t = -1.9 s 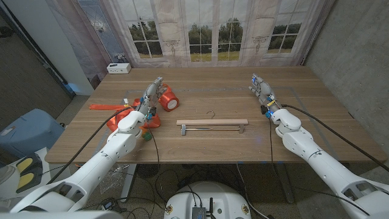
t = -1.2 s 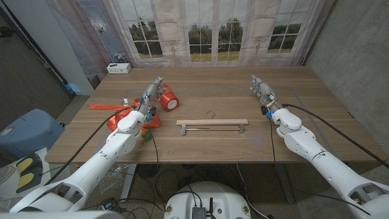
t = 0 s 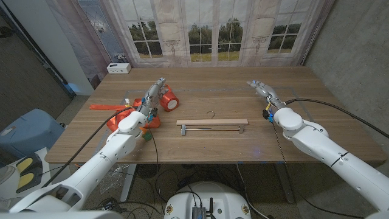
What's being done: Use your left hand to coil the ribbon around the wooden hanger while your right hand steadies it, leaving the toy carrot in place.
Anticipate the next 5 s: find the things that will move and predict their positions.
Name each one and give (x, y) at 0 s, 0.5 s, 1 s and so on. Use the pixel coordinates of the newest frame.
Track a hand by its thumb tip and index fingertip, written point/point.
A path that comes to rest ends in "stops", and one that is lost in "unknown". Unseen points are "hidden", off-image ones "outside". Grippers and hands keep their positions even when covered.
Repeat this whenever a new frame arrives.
right robot hand: (247, 83)/(253, 81) (244, 86)/(252, 83) (243, 89)/(249, 84) (240, 92)/(246, 86) (238, 96)/(244, 88) (235, 100)/(241, 92) (233, 104)/(238, 96) (230, 108)/(235, 100) (227, 113)/(232, 105) (225, 117)/(230, 109) (224, 123)/(229, 116)

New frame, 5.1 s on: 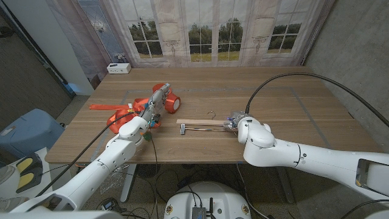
wooden clip hanger: (212, 123) (213, 123) (215, 118) (218, 112) (221, 108) (223, 102) (224, 95) (226, 90) (228, 89) stops
left robot hand: (171, 91)/(169, 84) (171, 91)/(169, 85) (171, 90)/(168, 85) (172, 88)/(166, 85) (174, 91)/(165, 87) (178, 92)/(165, 87) (180, 95)/(166, 88) (180, 98)/(167, 91) (181, 100)/(169, 95) (180, 102)/(170, 96) (178, 104)/(170, 97)
right robot hand: (224, 125)/(229, 118) (229, 126)/(230, 119) (232, 125)/(232, 116) (236, 121)/(235, 111) (239, 115)/(239, 105) (243, 109)/(241, 100) (245, 103)/(244, 94) (248, 99)/(246, 90) (250, 98)/(249, 89) stops

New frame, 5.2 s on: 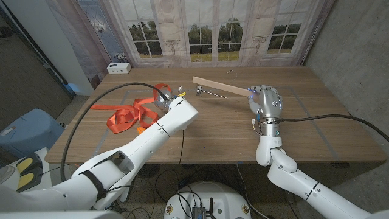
wooden clip hanger: (229, 89) (227, 89) (226, 89) (221, 92) (216, 95) (211, 92) (207, 89) (203, 85) (203, 81) (208, 77) (216, 68)
red ribbon with spool: (141, 111) (141, 110) (140, 108) (141, 103) (143, 97) (146, 94) (149, 92) (152, 89) (155, 89) (157, 90) (162, 93)
left robot hand: (177, 105)/(170, 97) (174, 100)/(166, 92) (171, 94)/(162, 86) (172, 79)/(163, 70) (174, 63)/(164, 54) (184, 52)/(174, 42) (192, 47)/(181, 36) (199, 43)/(187, 31) (202, 43)/(190, 30) (202, 48)/(190, 36) (200, 61)/(188, 50)
right robot hand: (250, 98)/(249, 89) (249, 98)/(248, 89) (248, 99)/(246, 89) (244, 101)/(242, 92) (239, 103)/(237, 95) (233, 101)/(230, 92) (228, 97)/(225, 88) (223, 93)/(220, 84) (220, 89)/(218, 81) (223, 85)/(222, 77) (231, 82)/(232, 73)

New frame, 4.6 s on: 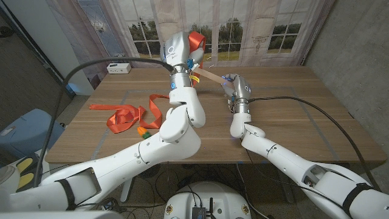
wooden clip hanger: (210, 76) (217, 66) (223, 59) (227, 54) (229, 52) (219, 57) (208, 67) (201, 75) (194, 82) (192, 86) (190, 90)
red ribbon with spool: (157, 91) (163, 94) (168, 95) (171, 95) (173, 94) (171, 96) (167, 99) (165, 100) (162, 101) (161, 98) (161, 94)
left robot hand: (202, 49)/(190, 37) (200, 64)/(188, 53) (195, 76)/(184, 66) (187, 82)/(176, 74) (179, 87)/(169, 81) (172, 84)/(161, 77) (167, 78)/(156, 71) (164, 71)/(154, 64) (161, 64)/(151, 57) (161, 54)/(151, 46) (165, 45)/(155, 34)
right robot hand: (224, 85)/(223, 77) (233, 81)/(234, 72) (240, 78)/(242, 68) (243, 76)/(246, 67) (245, 75)/(249, 66) (238, 78)/(241, 70) (228, 82)/(229, 74) (224, 87)/(224, 79) (219, 92)/(219, 83) (216, 94)/(216, 86) (214, 97)/(213, 89)

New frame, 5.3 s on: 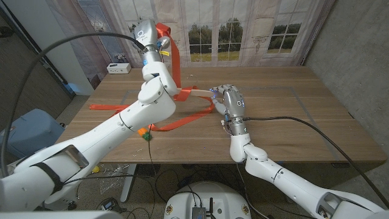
wooden clip hanger: (188, 92) (191, 87) (193, 83) (205, 75) (217, 68) (225, 62) (231, 57) (235, 51) (235, 48) (221, 55) (203, 69)
red ribbon with spool: (162, 91) (164, 87) (166, 84) (169, 85) (174, 89) (176, 91) (177, 91) (178, 90) (178, 88) (173, 89) (165, 91)
left robot hand: (168, 40)/(157, 27) (177, 39)/(166, 23) (186, 38)/(175, 20) (192, 47)/(181, 29) (193, 61)/(179, 47) (188, 74)/(174, 61) (180, 83)/(167, 73) (173, 88)/(159, 81) (166, 89)/(152, 83) (161, 79)/(147, 72) (163, 65)/(150, 56)
right robot hand: (213, 98)/(211, 90) (216, 95)/(215, 87) (219, 92)/(218, 84) (228, 87)/(228, 79) (238, 83)/(239, 74) (245, 79)/(248, 71) (250, 78)/(254, 70) (252, 75)/(257, 68) (251, 73)/(257, 66) (239, 76)/(244, 67) (224, 82)/(227, 73)

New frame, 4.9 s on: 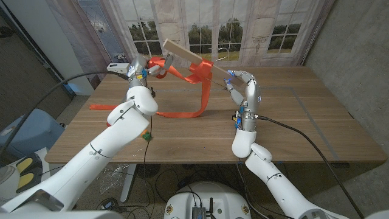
wooden clip hanger: (205, 67) (191, 75) (187, 80) (184, 86) (183, 88) (183, 85) (187, 80) (197, 74) (208, 68) (216, 65) (219, 66)
red ribbon with spool: (165, 92) (162, 90) (161, 88) (160, 85) (162, 81) (167, 78) (169, 78) (170, 81) (170, 86) (168, 91) (166, 93)
left robot hand: (162, 68)/(150, 60) (163, 52)/(153, 43) (167, 41)/(156, 30) (172, 28)/(160, 14) (179, 20)/(168, 4) (191, 21)/(180, 4) (195, 32)/(187, 14) (193, 49)/(186, 32) (187, 64)/(180, 50) (179, 75)/(170, 64) (170, 81)/(160, 74)
right robot hand: (226, 80)/(229, 72) (215, 88)/(216, 78) (210, 93)/(211, 84) (208, 96)/(208, 87) (208, 96)/(208, 88) (209, 94)/(208, 86) (213, 91)/(212, 83) (219, 86)/(219, 78) (228, 82)/(229, 74) (236, 81)/(238, 73) (239, 82)/(240, 74)

